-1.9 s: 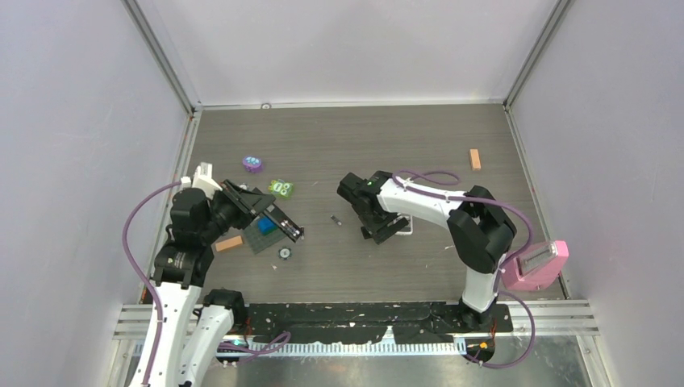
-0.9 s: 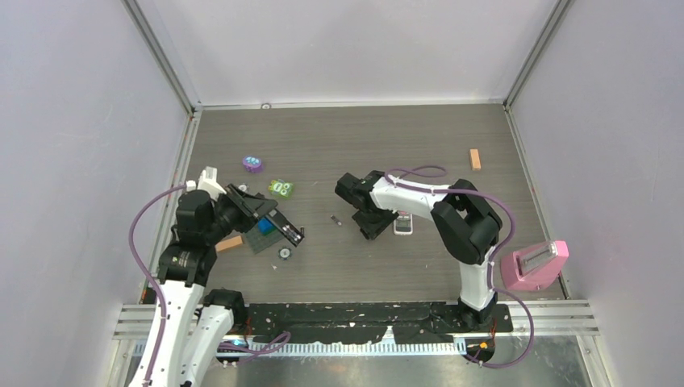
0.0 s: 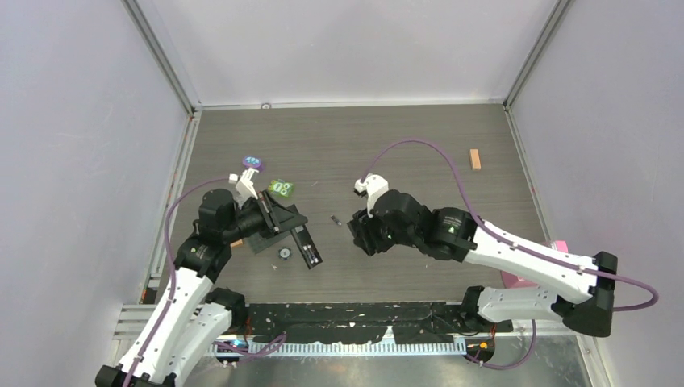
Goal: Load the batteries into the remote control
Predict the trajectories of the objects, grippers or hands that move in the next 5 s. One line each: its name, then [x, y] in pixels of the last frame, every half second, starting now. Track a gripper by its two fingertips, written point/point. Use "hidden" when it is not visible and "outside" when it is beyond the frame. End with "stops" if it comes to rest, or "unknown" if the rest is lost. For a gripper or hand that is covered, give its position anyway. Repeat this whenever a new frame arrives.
robot's right gripper: [357, 241]/[368, 232] [328, 267]/[339, 254] [320, 263]/[332, 251] [318, 263]/[329, 251] [317, 261]/[328, 249] [317, 262]/[328, 250] [317, 261]/[328, 250] [318, 259]/[329, 248] [316, 256]/[327, 245] [315, 253]/[326, 243] [315, 249]/[327, 239]

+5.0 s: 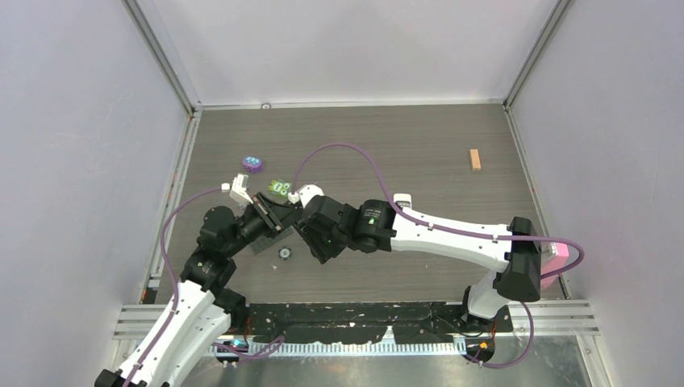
black remote control: hidden [307, 233] [310, 234] [309, 235] [307, 233] [300, 230] [296, 230] [294, 229] stops
robot's left gripper: [304, 212]/[305, 211] [304, 212]/[305, 210] [302, 215]/[303, 213] [303, 218]/[304, 216] [300, 215]/[300, 213] [289, 210]/[288, 207] [285, 213]/[285, 209] [284, 212]/[283, 209] [285, 213]/[284, 209] [280, 208]/[278, 205] [283, 213]/[281, 210]
robot's right gripper: [315, 250]/[327, 240] [305, 237]/[319, 226] [300, 236]/[320, 220] [303, 220]/[329, 205] [325, 227]/[347, 229] [319, 226]/[332, 232] [307, 230]/[316, 235] [300, 227]/[303, 230] [293, 226]/[296, 229] [285, 220]/[287, 224] [287, 222]/[295, 229]

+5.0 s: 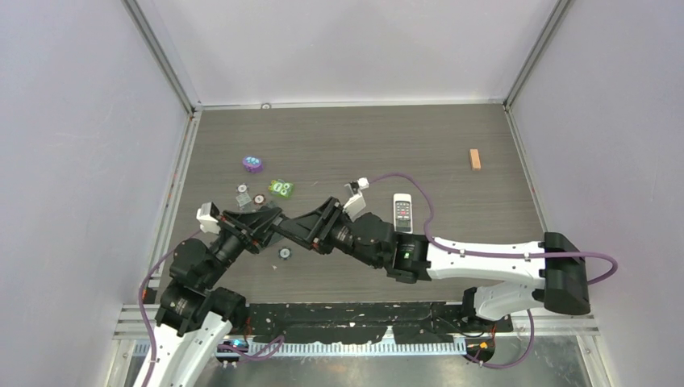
black remote control: [290, 229] [295, 247] [295, 265] [304, 258] [328, 240] [422, 181] [426, 173] stops
white remote control: [403, 214] [403, 214] [403, 214] [403, 214] [403, 214] [403, 214] [403, 214] [403, 214] [403, 214] [403, 214] [389, 220]
robot's left gripper: [282, 211]/[280, 208] [290, 223]/[290, 220] [298, 237]/[299, 237] [300, 239]/[301, 240] [281, 236]/[296, 236] [273, 240]/[290, 242] [278, 240]/[294, 244] [275, 239]/[292, 244] [276, 240]/[293, 248] [278, 241]/[293, 249] [283, 240]/[297, 250]
robot's right gripper: [283, 222]/[289, 228] [319, 228]/[331, 230] [302, 277]/[310, 262] [298, 273]/[298, 271] [326, 249]/[328, 248] [427, 178]/[431, 178] [439, 164]/[442, 163] [427, 176]/[439, 171] [409, 183]/[431, 183] [391, 219]/[416, 218] [394, 223]/[411, 222]

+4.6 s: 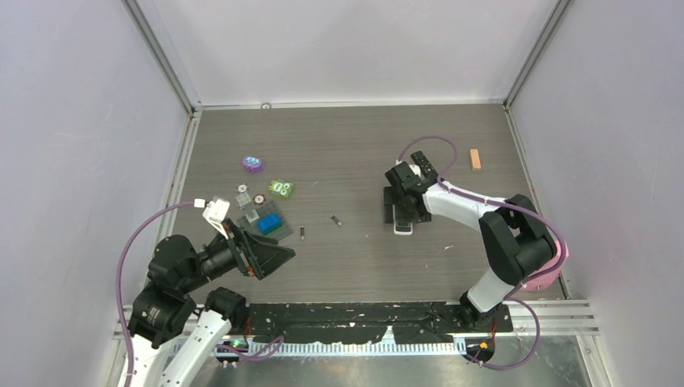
white remote control: [403, 214] [384, 222] [364, 231] [350, 245] [350, 242] [348, 242] [342, 246] [333, 249] [327, 248] stops
robot's left gripper: [278, 241]/[294, 250] [285, 236]/[300, 247] [308, 216]/[319, 224] [323, 223]/[334, 220] [330, 236]/[337, 231] [336, 238]/[341, 234] [336, 243]/[337, 240] [316, 245]/[316, 241] [313, 245]/[313, 241] stops
robot's right gripper: [392, 221]/[417, 220] [393, 225]/[411, 224] [367, 237]/[377, 229] [353, 260]/[360, 244] [353, 255]/[363, 237] [353, 261]/[362, 243] [354, 261]/[365, 234] [346, 276]/[353, 248] [343, 257]/[347, 244] [339, 254]/[340, 246] [333, 251]/[334, 244]

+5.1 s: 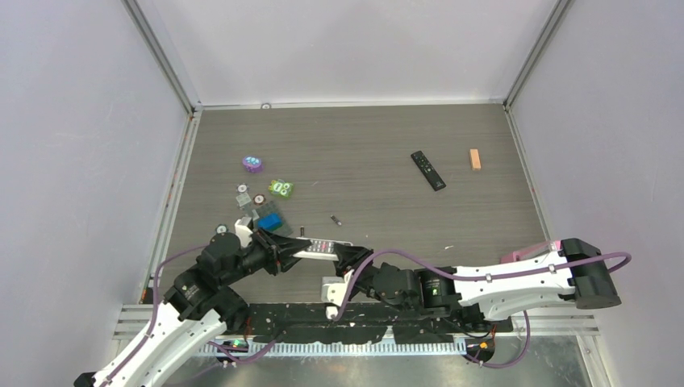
white remote control: [323, 249] [330, 247] [332, 276] [326, 295] [319, 282] [318, 260] [318, 235] [315, 222] [311, 225] [319, 254] [319, 263]
white battery cover: hidden hidden hidden [347, 291] [341, 279] [337, 253] [331, 220] [326, 204] [319, 205] [318, 233] [318, 243]
robot's left gripper: [310, 247]/[310, 243] [293, 245]/[297, 228] [291, 222]/[306, 248] [312, 255]/[314, 283] [318, 269]/[317, 286] [319, 272]/[319, 277] [319, 236]/[320, 239] [317, 222]/[317, 222] [312, 220]/[315, 225] [322, 238]/[324, 247] [323, 253]/[324, 256]
robot's right gripper: [333, 252]/[334, 244] [342, 251]/[344, 243] [348, 278]/[349, 271] [338, 297]/[337, 290] [328, 281]/[328, 276] [327, 270]/[332, 250] [343, 227]/[352, 215] [326, 208]/[331, 205] [320, 208]/[321, 207] [319, 239]/[320, 236] [316, 243]/[319, 234]

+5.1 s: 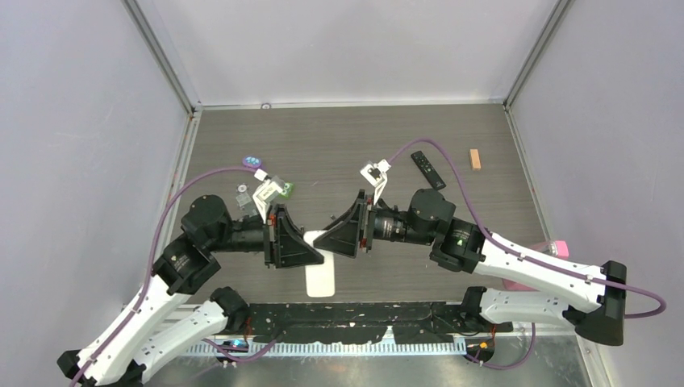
white remote control: [320, 264] [309, 229] [303, 221] [299, 229] [303, 237] [310, 237] [304, 232] [301, 230] [301, 234] [302, 239] [288, 223]
white battery cover: [318, 244] [320, 249] [318, 238] [315, 244] [321, 251] [327, 250] [323, 241] [321, 239] [320, 241] [324, 245] [342, 245]
robot's left gripper: [324, 253]/[324, 256] [308, 216]/[309, 217] [299, 205]/[299, 204] [297, 217]/[298, 218] [304, 232]/[304, 233] [311, 227]/[310, 227] [302, 222]/[302, 222] [300, 220]/[300, 220] [297, 224]/[297, 223] [293, 229]/[293, 228] [284, 213]/[284, 212]
robot's right gripper: [315, 242]/[320, 232] [325, 240]/[330, 230] [311, 232]/[312, 230] [310, 243]/[311, 242] [317, 255]/[318, 253] [316, 241]/[318, 239] [324, 233]/[324, 232] [319, 233]/[319, 232] [319, 238]/[319, 237] [327, 245]/[327, 244] [335, 239]/[335, 239]

